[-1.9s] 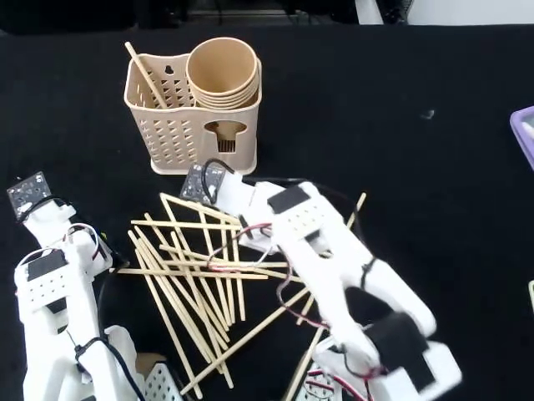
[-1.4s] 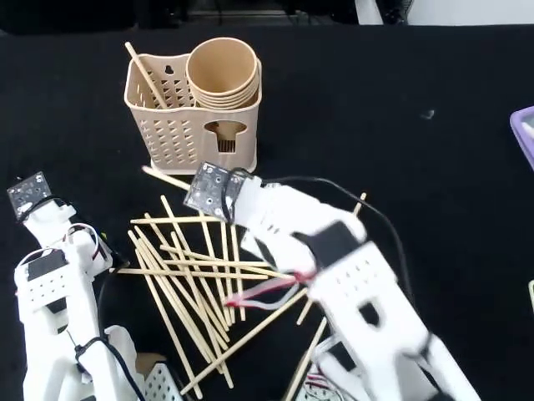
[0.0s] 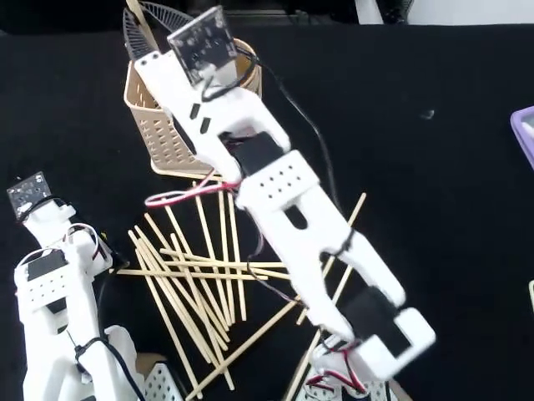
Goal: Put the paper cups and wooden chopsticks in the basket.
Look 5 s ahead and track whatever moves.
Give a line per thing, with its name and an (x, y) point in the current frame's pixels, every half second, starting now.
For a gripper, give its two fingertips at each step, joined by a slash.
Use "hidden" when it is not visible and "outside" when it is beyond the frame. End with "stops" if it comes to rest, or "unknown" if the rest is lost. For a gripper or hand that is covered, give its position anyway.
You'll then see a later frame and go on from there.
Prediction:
wooden chopstick: (151, 42) (140, 51) (136, 60) (152, 85) stops
wooden chopstick: (154, 41) (143, 50) (139, 58) (174, 80) (166, 83) (159, 84) stops
wooden chopstick: (249, 342) (249, 342) (249, 342) (249, 342) (249, 342) (249, 342) (249, 342) (249, 342) (250, 341) (254, 342) (262, 348)
left gripper: (113, 271)/(118, 266) (113, 271)/(118, 266) (113, 271)/(118, 266) (113, 271)/(118, 266) (144, 273)/(154, 273) (178, 276)/(193, 280) (224, 278)/(246, 287) (270, 279)/(299, 294) (293, 281)/(331, 301) (299, 283)/(344, 306) (299, 286)/(330, 302)
right gripper: (127, 8)/(139, 3) (124, 36)/(136, 31) (133, 64)/(144, 58) (153, 58)/(185, 46) (289, 161)/(313, 157) (409, 250)/(424, 252) (458, 280)/(469, 286) (508, 310)/(514, 319) (527, 322)/(532, 333) stops

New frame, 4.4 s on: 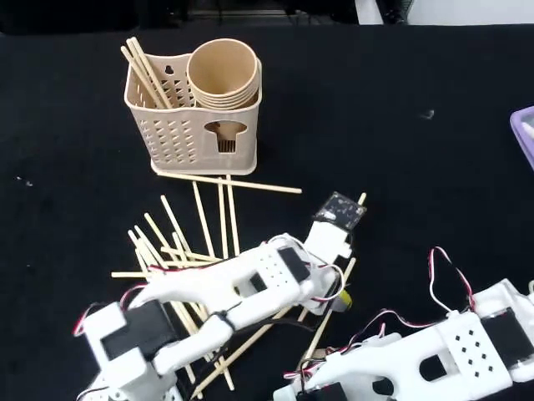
wooden chopstick: (332, 258) (332, 258) (325, 255) (321, 252) (321, 252) (321, 252) (320, 252) (316, 253) (312, 228) (272, 133) (148, 69)
wooden chopstick: (320, 330) (318, 330) (292, 318) (279, 305) (279, 305) (279, 305) (279, 305) (270, 303) (257, 278) (255, 149) (145, 74)
wooden chopstick: (252, 341) (260, 348) (252, 349) (236, 352) (239, 356) stops
left gripper: (299, 282)/(345, 307) (299, 285)/(337, 304) (292, 284)/(308, 294) (278, 278)/(299, 291) (277, 277)/(307, 297) (279, 280)/(302, 298) (279, 286)/(291, 296) (279, 285)/(285, 291) (269, 259)/(275, 265) (243, 158)/(250, 163) (139, 72)/(151, 77)
right gripper: (527, 322)/(532, 333) (527, 322)/(532, 333) (527, 322)/(532, 333) (525, 319)/(531, 330) (522, 314)/(528, 326) (522, 314)/(528, 326) (522, 314)/(528, 326) (522, 314)/(528, 326) (522, 314)/(528, 326) (478, 290)/(489, 300) (371, 259)/(387, 259)

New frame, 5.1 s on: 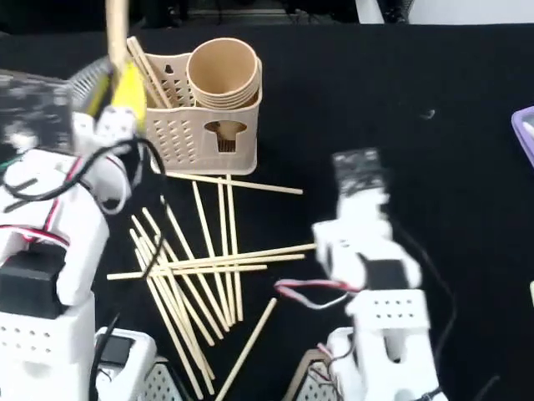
wooden chopstick: (119, 58) (110, 13) (130, 35) (138, 57) (171, 89) (187, 104) stops
wooden chopstick: (117, 63) (108, 16) (128, 38) (137, 60) (173, 93) (190, 108) stops
wooden chopstick: (239, 256) (239, 256) (239, 256) (239, 256) (239, 256) (239, 256) (239, 256) (239, 256) (257, 272) (243, 270) (240, 267)
wooden chopstick: (226, 261) (226, 261) (226, 261) (226, 261) (226, 261) (226, 261) (226, 261) (226, 261) (236, 269) stops
wooden chopstick: (187, 272) (187, 272) (187, 272) (187, 272) (187, 272) (187, 272) (187, 272) (187, 272) (200, 266) stops
left gripper: (114, 56)/(128, 61) (93, 0)/(106, 0) (118, 14)/(130, 15) (128, 48)/(141, 50) (101, 67)/(123, 63) (91, 141)/(110, 135) (97, 264)/(102, 259) stops
right gripper: (347, 253)/(364, 251) (325, 263)/(342, 258) (325, 263)/(342, 258) (325, 263)/(342, 258) (327, 261)/(343, 256) (298, 271)/(313, 260) (243, 289)/(255, 269) (229, 282)/(239, 253) (236, 277)/(243, 262) (235, 273)/(239, 265) (225, 271)/(231, 260)

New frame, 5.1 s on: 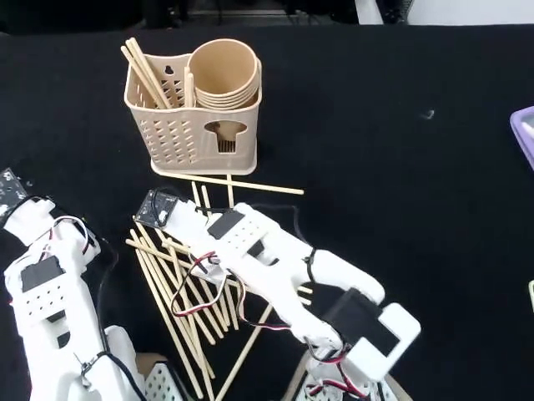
wooden chopstick: (240, 360) (242, 362) (242, 362) (242, 362) (242, 362) (242, 362) (242, 362) (242, 362) (240, 355) (228, 319) (217, 284)
wooden chopstick: (239, 267) (231, 253) (195, 162) (158, 71) (143, 53) (143, 82) (145, 94) (148, 89) stops
wooden chopstick: (237, 273) (229, 256) (192, 165) (156, 73) (143, 51) (146, 74) (147, 88) stops
wooden chopstick: (199, 269) (199, 270) (199, 270) (199, 270) (199, 270) (199, 270) (199, 270) (199, 270) (200, 269) (202, 262) (204, 256)
right gripper: (223, 271)/(229, 259) (223, 255)/(227, 248) (178, 149)/(186, 145) (134, 42)/(146, 41) (142, 39)/(158, 36) (185, 104)/(206, 96) (239, 203)/(258, 189) (269, 311)/(273, 289) (269, 329)/(273, 306) (274, 312)/(276, 296) (278, 294)/(279, 287)

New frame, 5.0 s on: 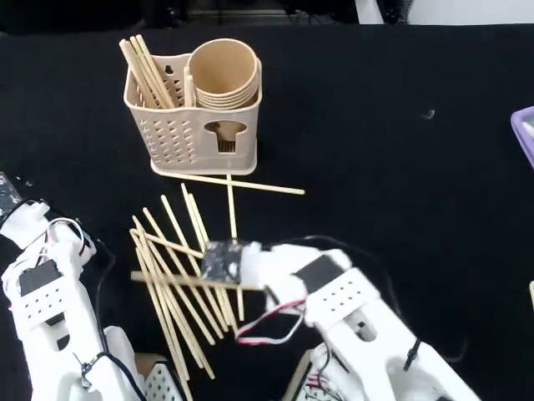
wooden chopstick: (217, 284) (215, 277) (214, 272) (226, 270) (262, 264) (273, 266) (273, 266) (269, 269) (272, 272) (275, 275) (279, 277)
wooden chopstick: (204, 256) (205, 253) (205, 251) (207, 253) (252, 250) (264, 249) (264, 249) (265, 254) (268, 259) (272, 264) (275, 269)
right gripper: (278, 294)/(279, 287) (263, 302)/(269, 287) (255, 296)/(263, 272) (262, 284)/(269, 267) (304, 288)/(312, 275) (300, 291)/(312, 269) (270, 282)/(283, 256) (269, 276)/(278, 258) (273, 277)/(281, 263) (279, 280)/(286, 269) (285, 282)/(290, 275)

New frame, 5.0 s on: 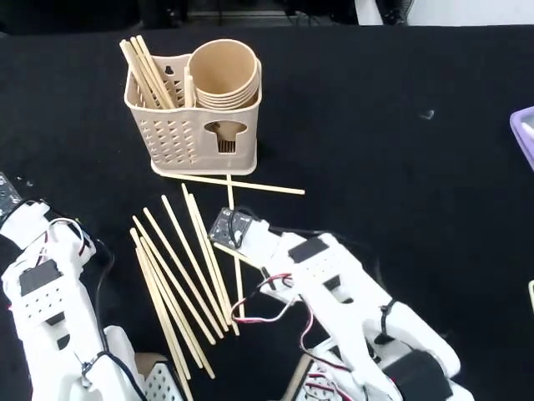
wooden chopstick: (232, 183) (232, 183) (232, 183) (232, 183) (232, 183) (232, 183) (232, 183) (232, 183) (232, 183) (230, 184) (227, 227)
wooden chopstick: (279, 277) (270, 250) (231, 147) (163, 46) (156, 47) (151, 53) (153, 76) (154, 85) stops
wooden chopstick: (275, 269) (269, 244) (235, 144) (167, 45) (160, 47) (158, 53) (176, 81) (183, 92) stops
right gripper: (285, 282)/(290, 275) (278, 257)/(284, 250) (230, 152)/(242, 145) (144, 31)/(166, 24) (145, 36)/(163, 30) (153, 50)/(170, 44) (193, 99)/(212, 90) (231, 159)/(251, 148) (266, 200)/(282, 183) (279, 204)/(287, 189) (286, 250)/(290, 243)

